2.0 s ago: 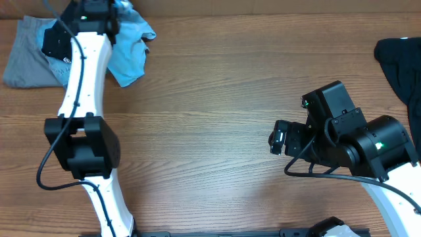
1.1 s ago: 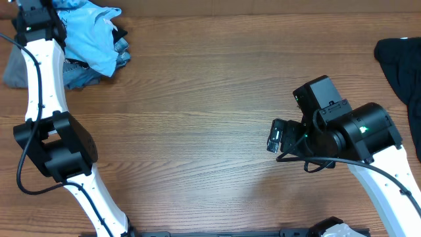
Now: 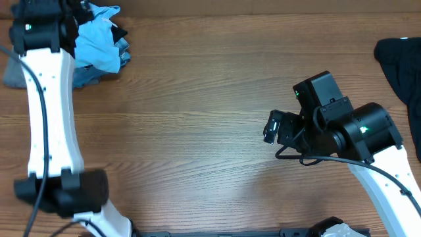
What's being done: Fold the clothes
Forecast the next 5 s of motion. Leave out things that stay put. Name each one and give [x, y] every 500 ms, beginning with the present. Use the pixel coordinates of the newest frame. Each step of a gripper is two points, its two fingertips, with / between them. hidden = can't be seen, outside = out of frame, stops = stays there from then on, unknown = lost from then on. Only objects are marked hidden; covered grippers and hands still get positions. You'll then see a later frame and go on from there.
robot's left gripper: [34, 17]/[75, 4] [111, 36]/[152, 33] [130, 79]/[177, 88] [116, 135]/[162, 148] [122, 134]/[167, 143] [125, 131]/[170, 139] stops
robot's right gripper: [265, 132]/[302, 143] [304, 168]/[342, 176] [337, 205]/[370, 205] [321, 175]/[356, 181] [315, 178]/[351, 186] [314, 178]/[350, 186] [345, 182]/[378, 200] [341, 151]/[375, 162] [323, 130]/[354, 134] [322, 128]/[358, 127] [311, 128]/[346, 124]

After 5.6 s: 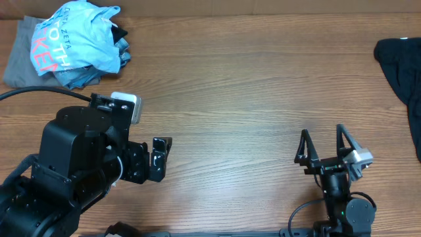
robot's left gripper: [125, 131]/[170, 139] [125, 131]/[170, 139] [125, 131]/[170, 139] [123, 133]/[168, 140] [109, 147]/[149, 147] [109, 150]/[144, 145] [105, 135]/[140, 132] [110, 141]/[144, 138] stops
robot's right gripper: [304, 130]/[338, 125] [297, 135]/[328, 133] stops

